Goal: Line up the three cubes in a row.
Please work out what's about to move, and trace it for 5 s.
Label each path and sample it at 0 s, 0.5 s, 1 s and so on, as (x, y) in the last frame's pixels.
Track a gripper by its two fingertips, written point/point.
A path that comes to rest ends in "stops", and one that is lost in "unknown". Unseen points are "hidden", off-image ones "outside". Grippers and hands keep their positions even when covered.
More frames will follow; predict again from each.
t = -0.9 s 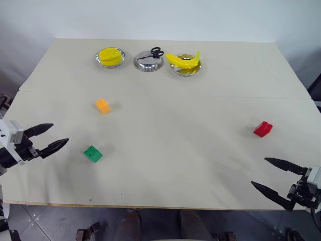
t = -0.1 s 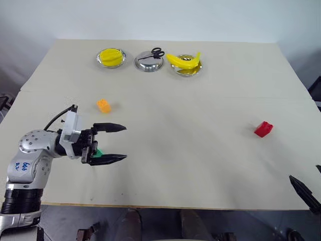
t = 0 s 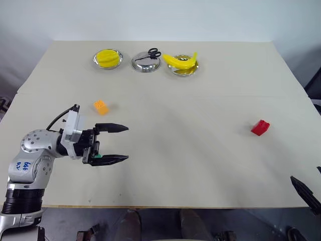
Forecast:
red toy block: (260, 128) (258, 129) (255, 130) (242, 132) (202, 140) (200, 141) (200, 142) (202, 142) (204, 143) (206, 143) (209, 144)
green toy block: (92, 154) (91, 156) (90, 157) (87, 160) hidden hidden (86, 160) (90, 156) (94, 153) (98, 150) (130, 144)
orange toy block: (101, 107) (100, 108) (99, 109) (95, 110) (97, 109) (95, 110) (95, 110) (98, 108) (101, 107) (104, 106) (107, 105)
left gripper: (129, 129)/(129, 157) (129, 130)/(129, 158) (129, 131)/(130, 159) (127, 132)/(128, 160) (127, 137)/(128, 164) (116, 135)/(120, 160) (73, 134)/(86, 150) (82, 154)/(91, 173) (88, 152)/(97, 167) (94, 144)/(103, 156) (128, 142)/(134, 152)
right gripper: (317, 167)/(290, 176) (292, 152)/(274, 160) (268, 137)/(259, 145) (239, 125)/(235, 136) (195, 136)/(196, 147) (197, 132)/(198, 149) (216, 119)/(215, 145) (215, 124)/(213, 151) (213, 127)/(210, 155) (209, 130)/(207, 158) (225, 137)/(222, 165)

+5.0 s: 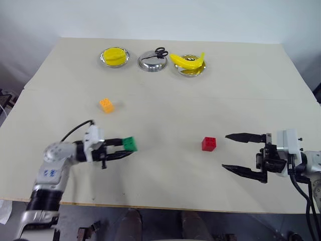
green toy block: (130, 144) (184, 143) (180, 141) (175, 140) (173, 140) (175, 140) (178, 141) (174, 140) stops
orange toy block: (107, 105) (103, 107) (102, 107) (103, 107) (103, 107) (105, 106) (110, 105) (104, 106) (114, 108) (137, 133) (141, 139)
left gripper: (128, 142)/(134, 152) (184, 139)/(186, 149) (179, 137)/(181, 148) (174, 137)/(176, 147) (149, 133)/(151, 150) (94, 131)/(107, 142) (93, 106)/(109, 114) (98, 103)/(114, 110) (112, 106)/(122, 113) (137, 128)/(141, 139) (134, 132)/(136, 147)
right gripper: (225, 137)/(222, 165) (251, 147)/(241, 176) (234, 160)/(225, 187) (232, 163)/(226, 191) (228, 153)/(224, 182) (225, 137)/(219, 167) (224, 130)/(217, 161) (225, 133)/(216, 163) (228, 136)/(219, 165) (234, 142)/(226, 172) (234, 144)/(228, 174)

